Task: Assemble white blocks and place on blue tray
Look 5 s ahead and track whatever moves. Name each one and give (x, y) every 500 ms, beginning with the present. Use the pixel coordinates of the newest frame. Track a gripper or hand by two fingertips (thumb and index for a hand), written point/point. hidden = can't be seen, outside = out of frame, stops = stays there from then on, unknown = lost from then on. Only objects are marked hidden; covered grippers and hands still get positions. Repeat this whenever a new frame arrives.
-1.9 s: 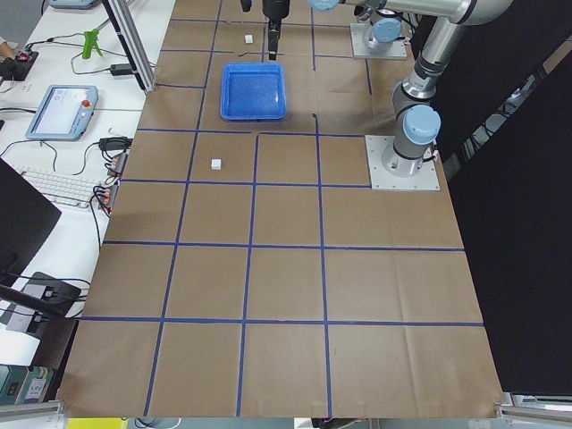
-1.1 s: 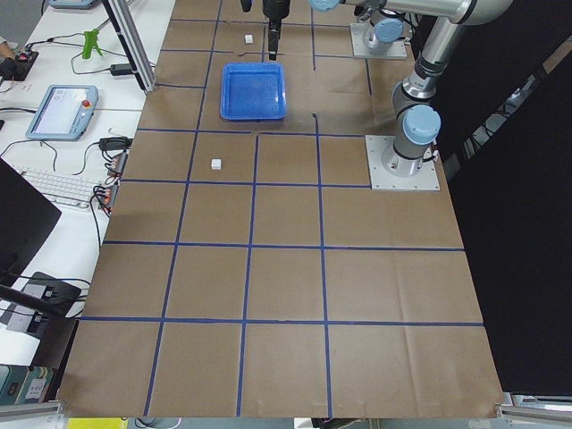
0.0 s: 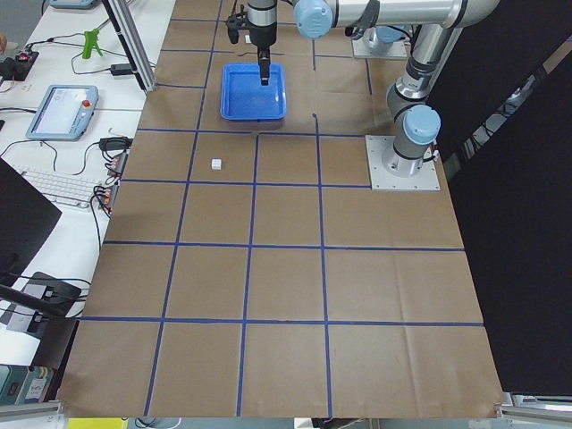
small white block: (216, 164) (216, 164) (216, 164) (216, 164) (215, 162) (222, 145) (238, 108) (250, 92) (256, 88) (256, 91) (255, 93)
human hand: (5, 41)/(4, 47) (35, 14)/(44, 13) (66, 7)/(72, 12) (57, 18)/(62, 23) (31, 40)/(35, 44) (17, 52)/(20, 56) stops
robot's left gripper: (253, 103)/(251, 84) (221, 153)/(224, 134) (216, 172)/(221, 153) (217, 173)/(221, 157) (217, 171)/(220, 161) (218, 157)/(221, 150) (235, 110)/(241, 106) (251, 93)/(259, 92) (251, 91)/(259, 91) (250, 95)/(258, 95) (251, 97)/(258, 97)
robot's right gripper: outside outside outside outside outside (256, 4)/(237, 2) (255, 23)/(237, 22) (258, 37)/(241, 37) (257, 40)/(242, 40) (252, 40)/(245, 40) (249, 32)/(242, 32)

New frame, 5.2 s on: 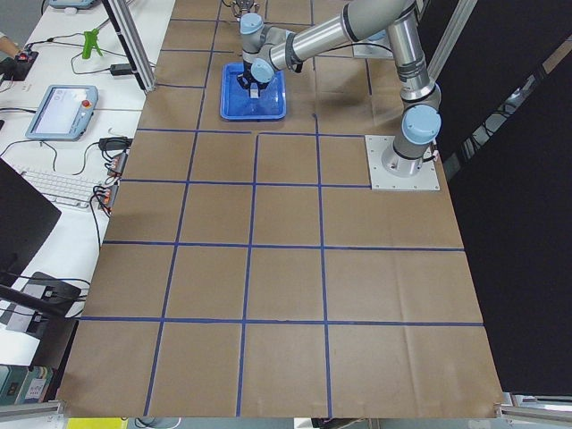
small white block: hidden hidden hidden hidden (250, 77) (251, 81) (252, 85) (253, 86) stops
robot's left gripper: (251, 97)/(260, 96) (244, 90)/(264, 90) (254, 73)/(277, 70) (268, 64)/(291, 57) (267, 62)/(282, 48) (268, 59)/(270, 42) stops
robot's right gripper: (250, 30)/(243, 29) (256, 35)/(249, 35) (256, 52)/(249, 51) (255, 72)/(247, 70) (253, 82)/(246, 80) (255, 86)/(247, 84) (257, 87)/(250, 86) (258, 88)/(251, 87) stops

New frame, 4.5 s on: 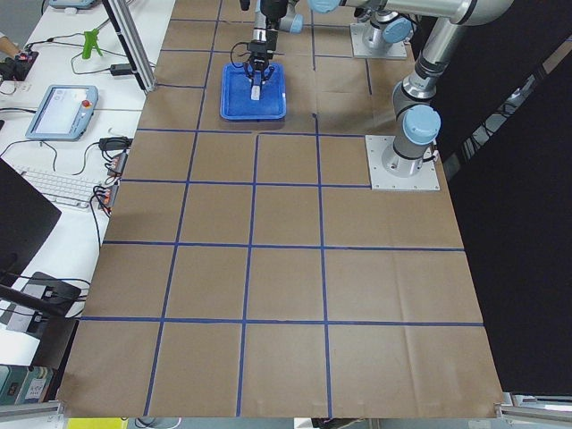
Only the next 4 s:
robot's right gripper: (261, 92)/(253, 90) (261, 92)/(253, 90) (261, 92)/(253, 90) (263, 91)/(251, 90) (262, 81)/(245, 77) (262, 54)/(246, 46) (265, 20)/(258, 9) outside outside

